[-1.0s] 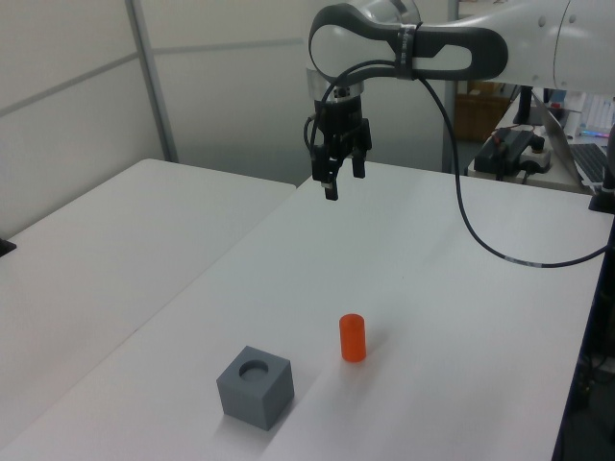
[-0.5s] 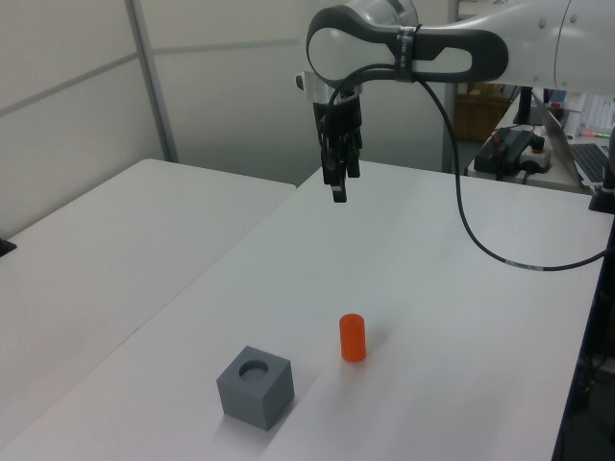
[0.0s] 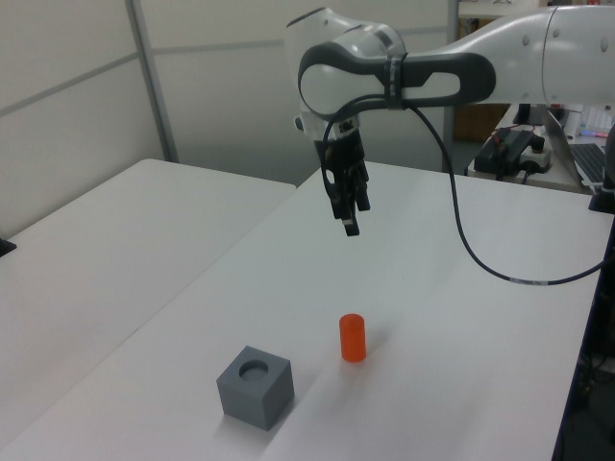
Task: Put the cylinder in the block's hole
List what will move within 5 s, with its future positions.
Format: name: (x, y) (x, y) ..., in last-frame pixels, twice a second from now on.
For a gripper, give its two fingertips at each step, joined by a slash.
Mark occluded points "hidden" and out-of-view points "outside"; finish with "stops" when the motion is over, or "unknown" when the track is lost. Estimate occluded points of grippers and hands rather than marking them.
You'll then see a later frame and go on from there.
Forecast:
orange cylinder: (353, 338) (353, 338) (353, 338) (353, 338) (352, 337) (348, 333) (306, 319) (274, 328) (260, 353) (250, 355) (248, 357)
gripper: (365, 212)/(354, 235) (359, 242)/(338, 268) (363, 270)/(341, 297) (372, 294)/(353, 324) (364, 317)/(349, 343) (358, 319)/(348, 336) (317, 298)/(305, 315) (282, 309)/(266, 326) (273, 337)/(256, 355) (262, 338)/(244, 355) (260, 341)/(242, 358)

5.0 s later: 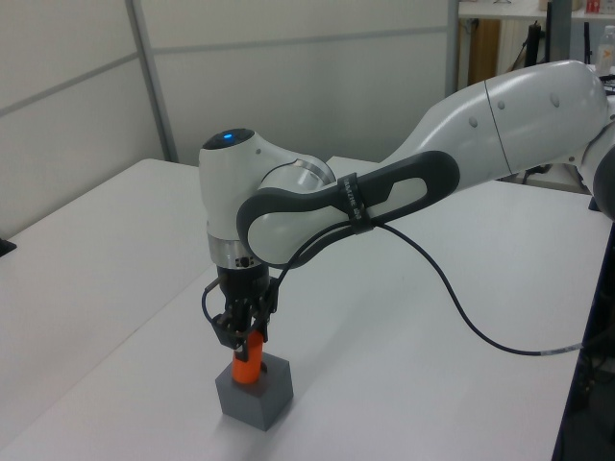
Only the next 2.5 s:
gripper: (260, 341)/(242, 358) (264, 338)/(247, 355) (267, 339)/(246, 359) (258, 313)/(224, 341) (275, 275)/(242, 304) (324, 223)/(297, 249)

